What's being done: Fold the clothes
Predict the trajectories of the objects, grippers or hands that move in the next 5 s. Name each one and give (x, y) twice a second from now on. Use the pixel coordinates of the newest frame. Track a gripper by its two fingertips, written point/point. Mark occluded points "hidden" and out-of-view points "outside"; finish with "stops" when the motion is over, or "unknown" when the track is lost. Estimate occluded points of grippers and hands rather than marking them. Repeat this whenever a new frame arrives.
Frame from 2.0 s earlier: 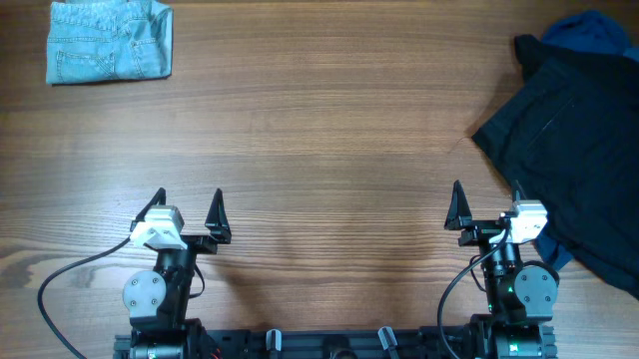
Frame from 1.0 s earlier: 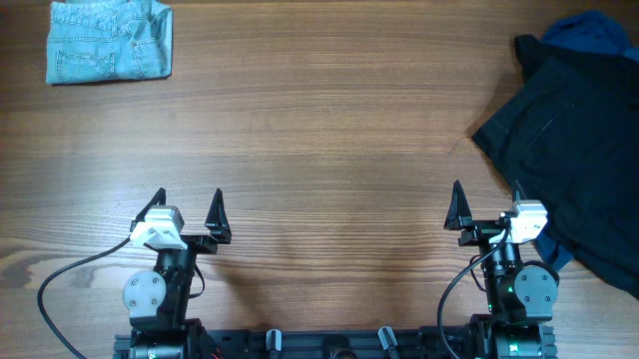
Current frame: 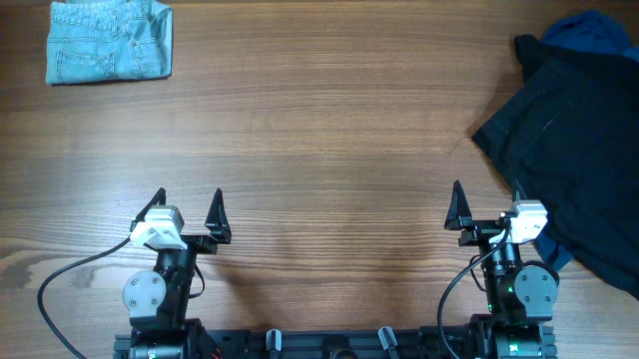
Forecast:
robot's right gripper: (458, 183)/(512, 181) (455, 182)/(506, 179) (477, 174)/(489, 186) (519, 157)/(543, 163) (498, 91)/(549, 113) (477, 89)/(527, 105) (474, 65)/(524, 80) (485, 90)/(536, 108) (487, 74)/(538, 91) (489, 56)/(541, 67) (493, 88)/(539, 101)

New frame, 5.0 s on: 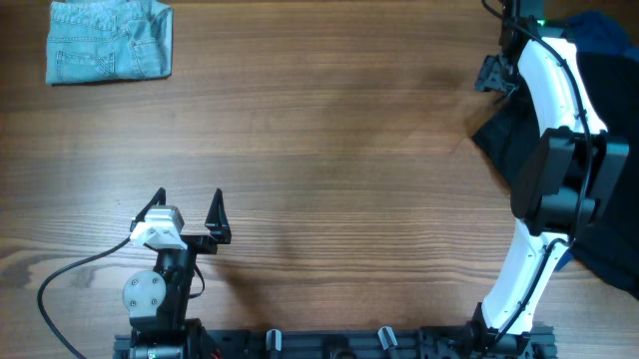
black shorts: (577, 165) (577, 165) (577, 165) (577, 165) (577, 165) (577, 165) (573, 165) (568, 165) (555, 165) (540, 165) (500, 162)
crumpled blue shirt: (589, 184) (589, 184) (589, 184) (589, 184) (589, 184) (589, 184) hidden hidden hidden (519, 166) (520, 146)
robot's right gripper: (493, 88)/(539, 101) (493, 77)/(537, 95) (498, 93)/(541, 108) (495, 104)/(537, 118) (495, 104)/(536, 119) (510, 116)/(519, 120) (517, 113)/(518, 113) (479, 75)/(479, 75) (399, 74)/(400, 74) (421, 49)/(422, 49) outside

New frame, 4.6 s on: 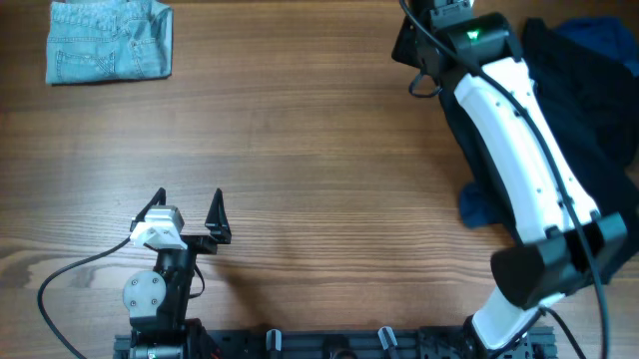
black shorts: (537, 166) (490, 161) (443, 157) (420, 165) (423, 170) (429, 172) (442, 180) (455, 187) (476, 201) (495, 214) (495, 214)
crumpled blue shirt: (519, 166) (520, 141) (521, 117) (521, 108) (521, 108) (525, 112) (534, 124) (544, 135) (555, 157) (564, 179) (564, 179)
crumpled black garment: (582, 95) (580, 98) (578, 101) (577, 102) (577, 102) (579, 103) (584, 105) (588, 107) (595, 111) (600, 116) (600, 116)
robot's right gripper: (420, 41)/(420, 41) outside (300, 51)/(301, 51) (222, 90)/(227, 90) (375, 51)/(423, 66) (524, 46)/(531, 52) (497, 96)/(500, 99) (502, 118)/(504, 120) (559, 159)/(562, 161) (505, 67)/(541, 88) (412, 111)/(457, 112)

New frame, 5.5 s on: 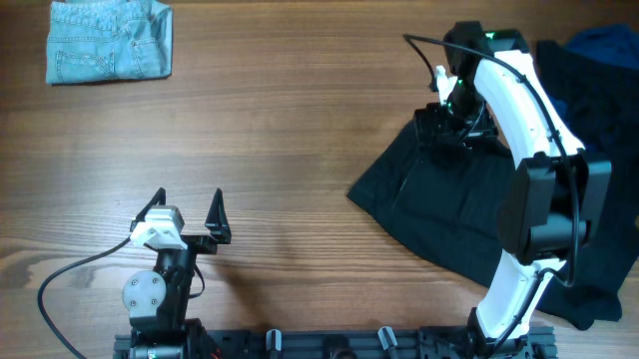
black shorts: (495, 214) (495, 214) (495, 214) (495, 214) (495, 214) (495, 214) (495, 214) (495, 214) (493, 204) (485, 172) (353, 134)
robot's right gripper: (421, 148)/(465, 145) (438, 150)/(447, 149) (430, 150)/(455, 147) (430, 163)/(454, 160) (444, 163)/(444, 163) (400, 69)/(400, 69) (418, 110)/(457, 103) (422, 174)/(456, 166) (440, 175)/(440, 175) (400, 66)/(400, 66) (265, 54)/(272, 51)

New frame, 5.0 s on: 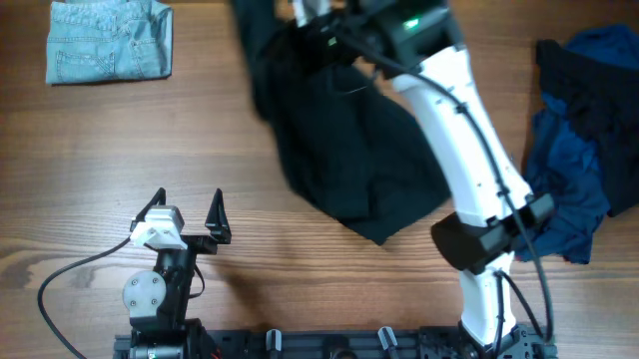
black shorts: (343, 132) (328, 139) (313, 146) stops
robot's left gripper: (162, 189)/(214, 189) (162, 189)/(214, 189) (162, 189)/(214, 189) (162, 189)/(214, 189) (129, 173)/(190, 174) (53, 54)/(149, 74) (132, 22)/(184, 13) (190, 107)/(224, 76) (164, 136)/(200, 103) (175, 127)/(211, 95) (197, 129)/(211, 117)
robot's right gripper: (257, 61)/(268, 55) (250, 69)/(286, 58) (367, 20)/(416, 27) outside outside outside outside outside outside stops

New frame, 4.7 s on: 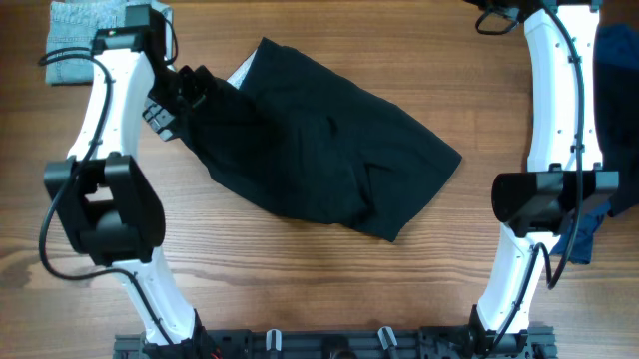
black shorts: (313, 146) (313, 146) (304, 151) (283, 162) (273, 168) stops
robot's left gripper: (184, 132)/(220, 102) (202, 125)/(203, 125) (175, 140)/(175, 140) (128, 177)/(156, 153) (108, 183)/(149, 145) (97, 167)/(136, 130) (89, 172)/(126, 135) (88, 167)/(124, 130) (87, 164)/(123, 127) (85, 157)/(120, 120) (85, 156)/(120, 119)
robot's right gripper: outside outside outside outside/(419, 2) (314, 38)/(355, 33) (292, 35)/(332, 29) (321, 68)/(337, 69) (352, 120)/(352, 120) (367, 146)/(367, 146) (363, 153)/(363, 153) (368, 123)/(371, 124)

